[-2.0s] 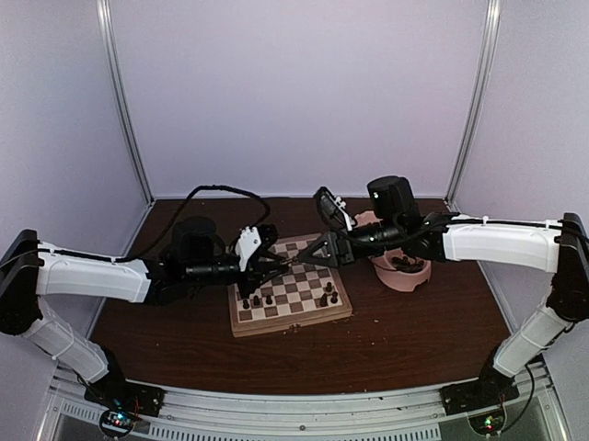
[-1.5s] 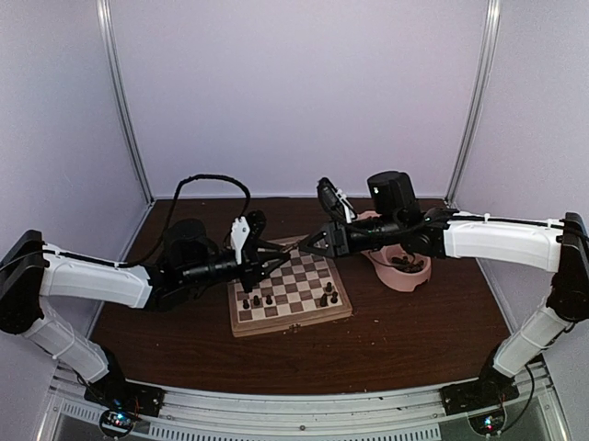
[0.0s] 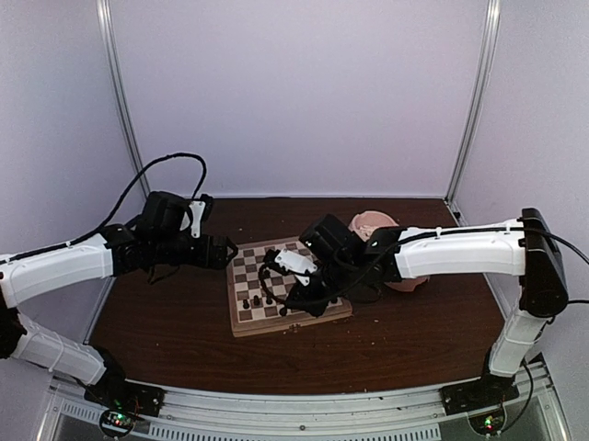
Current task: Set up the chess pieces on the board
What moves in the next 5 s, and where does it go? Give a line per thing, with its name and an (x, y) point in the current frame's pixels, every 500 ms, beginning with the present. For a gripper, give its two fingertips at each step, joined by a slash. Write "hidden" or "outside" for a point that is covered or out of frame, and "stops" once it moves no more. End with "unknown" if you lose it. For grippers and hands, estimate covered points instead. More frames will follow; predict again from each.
tall dark chess piece: (283, 309) (287, 308) (284, 307) (283, 307) (283, 306) (283, 304) (283, 303) (283, 303) (283, 303) (290, 303) (295, 304)
robot's left gripper: (205, 247)/(237, 251) (198, 255)/(230, 262) (198, 255)/(231, 264) (198, 256)/(231, 266) (200, 258)/(232, 268) (214, 258)/(241, 267) (223, 260)/(248, 269) stops
robot's right gripper: (288, 304)/(290, 301) (288, 303)/(291, 300) (286, 303)/(289, 299) (285, 303)/(288, 299) (281, 307)/(289, 294) (275, 284)/(285, 271) (282, 302)/(290, 291) (281, 300)/(286, 293) (283, 300)/(285, 296) (290, 298)/(292, 295) (295, 299)/(297, 296)

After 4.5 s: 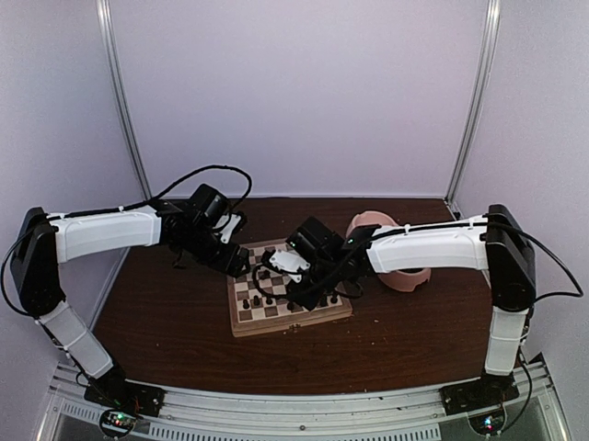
dark pawn: (264, 275) (264, 275) (264, 275) (264, 275) (264, 275) (264, 275) (264, 275) hidden (271, 230) (276, 231) (279, 232)
robot's left gripper: (225, 262)/(249, 271) (226, 263)/(250, 272) (228, 262)/(252, 271) (253, 265)/(270, 272) (257, 270)/(269, 276) (263, 273)/(270, 276) (263, 271)/(268, 272) (259, 224)/(265, 222) (269, 229)/(273, 224) (276, 229)/(279, 224) (278, 229)/(281, 224)
robot's right gripper: (290, 298)/(292, 295) (295, 299)/(297, 296) (291, 297)/(300, 284) (302, 264)/(312, 253) (302, 270)/(312, 260) (302, 271)/(311, 261) (300, 269)/(309, 259) (291, 253)/(301, 247) (279, 244)/(289, 238) (274, 240)/(285, 235) (277, 237)/(285, 233)

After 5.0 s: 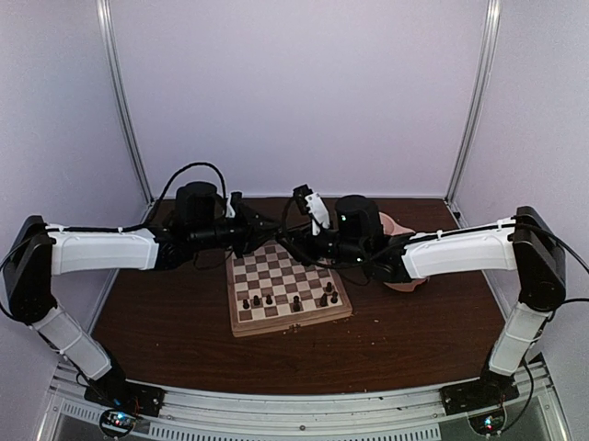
dark pawn: (279, 232) hidden hidden hidden hidden (303, 258) (310, 279) (317, 286) stops
robot's left gripper: (278, 229)/(281, 224) (279, 229)/(281, 224) (279, 229)/(281, 224) (280, 229)/(282, 223) (246, 229)/(259, 212) (229, 224)/(247, 225) (223, 229)/(241, 236) (214, 222)/(233, 231) stops
robot's right gripper: (277, 237)/(285, 233) (277, 234)/(284, 231) (277, 232)/(285, 229) (281, 229)/(283, 228) (297, 242)/(299, 241) (306, 263)/(308, 261) (313, 279)/(315, 277) (320, 287)/(321, 285) stops

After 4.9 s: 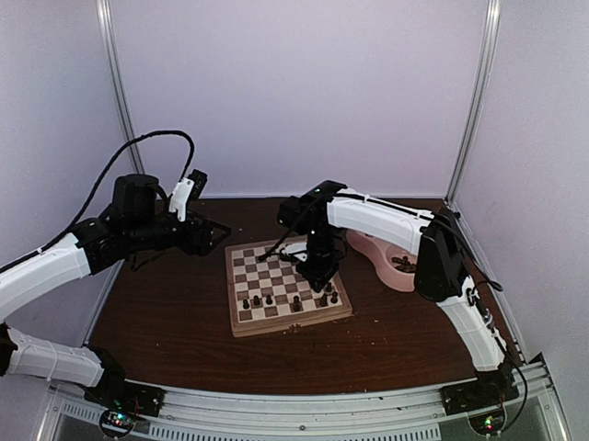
robot's left gripper: (210, 222)/(230, 232) (210, 222)/(230, 232) (210, 222)/(230, 232) (210, 222)/(230, 232) (210, 222)/(230, 232) (210, 222)/(230, 232) (210, 222)/(230, 232) (210, 222)/(230, 232) (210, 222)/(230, 232) (207, 225)/(228, 235) (184, 247)/(214, 259)
robot's right gripper: (320, 290)/(323, 286) (320, 290)/(324, 286) (319, 290)/(324, 285) (319, 290)/(324, 285) (320, 291)/(324, 286) (321, 290)/(323, 288) (317, 288)/(319, 285) (319, 287)/(321, 284) (317, 289)/(323, 281) (314, 244)/(323, 236) (389, 210)/(398, 208)

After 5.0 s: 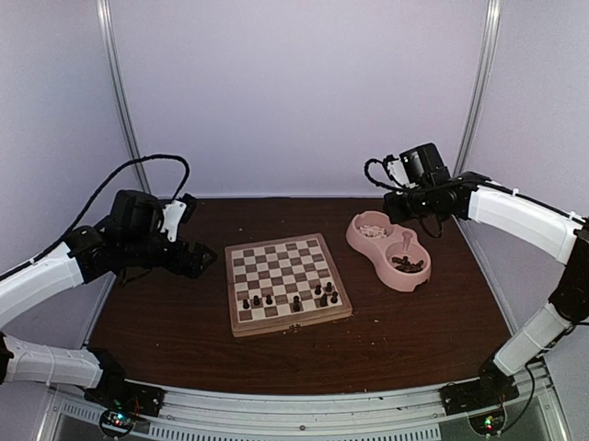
dark rook: (402, 264) (402, 264) (402, 264) (401, 262) (396, 254) (389, 244) (386, 236) (387, 238) (379, 251) (372, 264) (369, 276)
robot's left gripper: (186, 244)/(216, 257) (169, 291)/(199, 304) (173, 288)/(201, 302) (174, 289)/(202, 304) (174, 287)/(202, 302) (176, 288)/(204, 304) (177, 287)/(204, 303) (170, 285)/(199, 300) (171, 287)/(200, 303) stops
robot's right gripper: (386, 208)/(396, 205) (401, 242)/(409, 240) (396, 256)/(404, 252) (397, 259)/(401, 257) (400, 244)/(404, 242) (390, 242)/(394, 241) (382, 234)/(386, 233) (393, 232)/(397, 232) (390, 233)/(394, 233) (369, 250)/(374, 248) (366, 280)/(370, 278)

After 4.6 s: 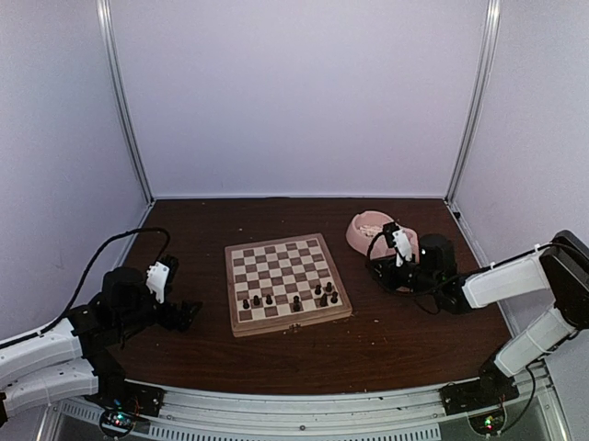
dark rook: (370, 267) (369, 279) (367, 290) (369, 293) (371, 294) (371, 295) (371, 295) (371, 295) (371, 294) (364, 290) (322, 298)
robot's right gripper: (367, 264)/(371, 262) (366, 282)/(370, 281) (366, 285)/(371, 283) (367, 286)/(372, 283) (367, 286)/(373, 284) (367, 272)/(380, 268) (376, 278)/(389, 274) (370, 289)/(381, 285) (370, 292)/(374, 290) (368, 280)/(371, 279) (326, 268)/(328, 267)

